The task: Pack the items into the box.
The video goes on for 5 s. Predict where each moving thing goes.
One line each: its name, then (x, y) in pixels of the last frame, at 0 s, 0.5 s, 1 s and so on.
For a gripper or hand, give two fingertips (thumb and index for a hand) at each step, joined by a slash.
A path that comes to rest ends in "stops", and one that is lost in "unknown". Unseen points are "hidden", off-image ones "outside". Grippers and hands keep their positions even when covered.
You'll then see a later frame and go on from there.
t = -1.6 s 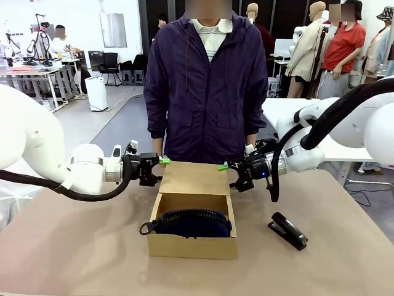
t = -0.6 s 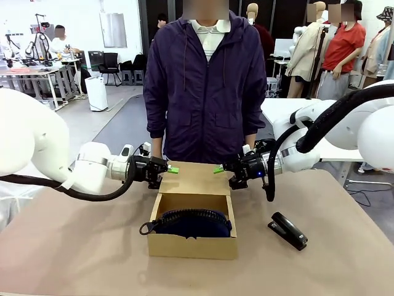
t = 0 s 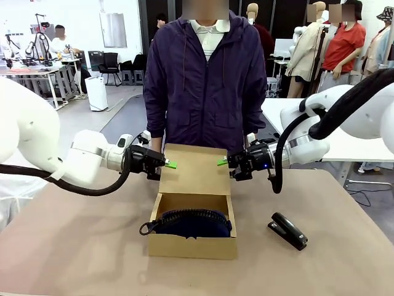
brown cardboard box with hinged lid: (193, 204) (193, 201) (193, 199) (193, 201) (192, 208) (192, 219) (192, 225) stops
robot's left gripper: (177, 167)/(176, 176) (173, 164)/(174, 170) (174, 165)/(175, 172) (167, 169)/(170, 171) (162, 183)/(167, 178) (166, 193)/(171, 184) (162, 206)/(169, 193) (140, 208)/(148, 190) (125, 186)/(125, 167) (167, 192)/(166, 171) (174, 229)/(176, 208)
robot's right gripper: (222, 176)/(218, 164) (223, 178)/(218, 168) (224, 179)/(219, 168) (221, 180)/(218, 174) (218, 176)/(217, 177) (217, 189)/(218, 196) (217, 191)/(219, 199) (233, 192)/(234, 204) (246, 172)/(243, 183) (216, 181)/(212, 196) (213, 203)/(211, 221)

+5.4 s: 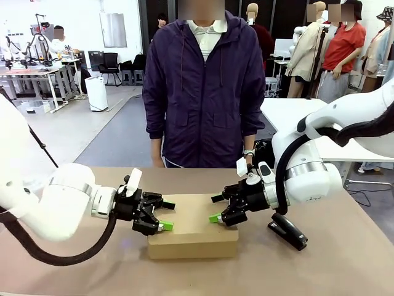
hand on the left: (164, 169)/(159, 176) (164, 169)/(159, 176) (168, 170)/(163, 177) (171, 170)/(166, 177) (166, 186)/(162, 194) (158, 207)/(155, 214) (151, 227)/(149, 234) (152, 223)/(140, 243) (156, 225)/(144, 233) (158, 225)/(155, 233) (157, 224)/(155, 232)
hand on the right: (241, 171)/(244, 178) (241, 171)/(244, 178) (243, 171)/(247, 179) (245, 171)/(249, 179) (240, 187)/(244, 195) (232, 206)/(236, 215) (225, 224)/(229, 234) stops
robot's left gripper: (173, 227)/(175, 206) (149, 187)/(153, 176) (84, 169)/(92, 180) (38, 161)/(48, 178) (45, 163)/(55, 179) stops
robot's right gripper: (213, 202)/(210, 220) (222, 184)/(221, 191) (295, 181)/(301, 160) (337, 184)/(341, 159) (333, 183)/(338, 157) stops

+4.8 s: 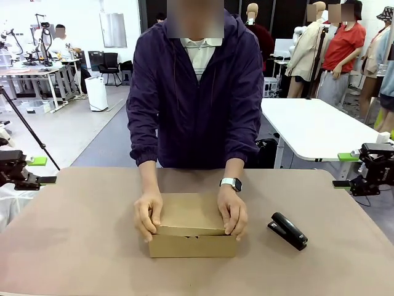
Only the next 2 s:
hand on the left: (156, 224)/(155, 232) (157, 225)/(156, 233) (157, 232)/(155, 239) (157, 223)/(152, 230) (151, 180)/(139, 192)
hand on the right: (226, 225)/(227, 233) (225, 226)/(227, 234) (228, 231)/(234, 236) (232, 228)/(238, 235) (242, 205)/(253, 224)

